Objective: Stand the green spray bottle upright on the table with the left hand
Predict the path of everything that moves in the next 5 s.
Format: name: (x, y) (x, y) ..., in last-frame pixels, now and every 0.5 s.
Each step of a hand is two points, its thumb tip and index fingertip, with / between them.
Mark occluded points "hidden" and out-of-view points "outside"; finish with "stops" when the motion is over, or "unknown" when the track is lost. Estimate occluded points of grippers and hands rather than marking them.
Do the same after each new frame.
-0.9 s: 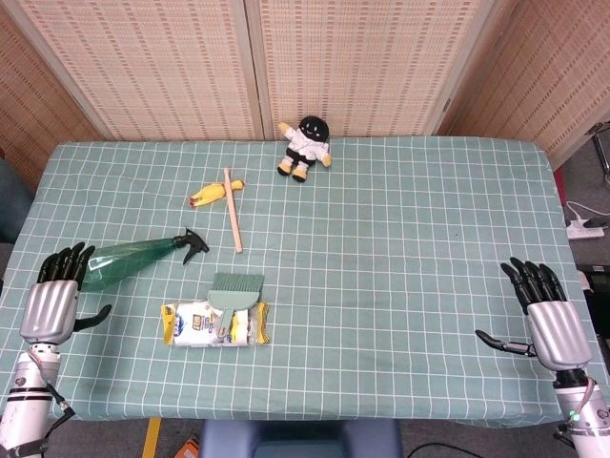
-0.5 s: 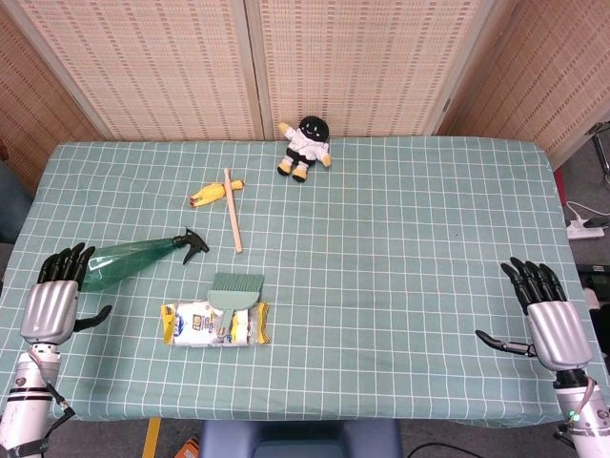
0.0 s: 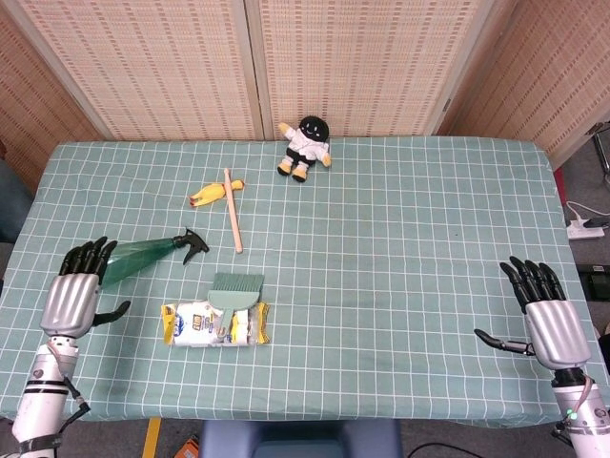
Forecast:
green spray bottle: (128, 260) (128, 260) (128, 260) (128, 260) (128, 260) (128, 260) (127, 263) (127, 269) (140, 247) (155, 214) (158, 211)
left robot hand: (129, 302)/(115, 242) (173, 285)/(166, 229) (188, 269)/(188, 220) (181, 262)/(180, 213) (170, 258)/(167, 212) (167, 258)/(163, 216) (165, 258)/(162, 221) (165, 257)/(160, 227) (171, 235)/(170, 208) (164, 210)/(147, 192) (156, 203)/(132, 197)

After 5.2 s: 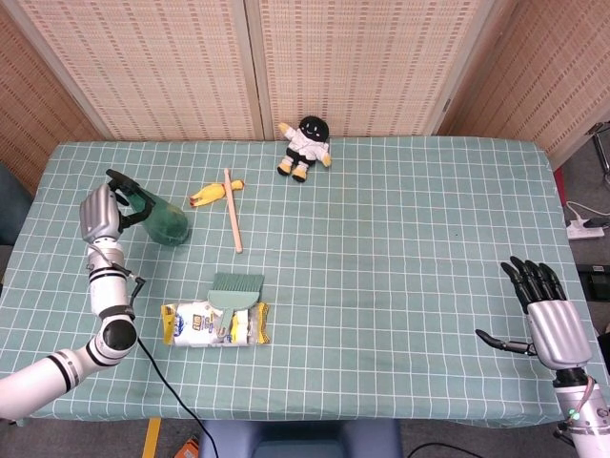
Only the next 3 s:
left robot hand: (152, 202)/(128, 200) (161, 204)/(139, 187) (166, 207)/(142, 167) (168, 209)/(136, 162) (162, 208)/(129, 163) (145, 218)/(111, 174) (131, 231)/(95, 185)

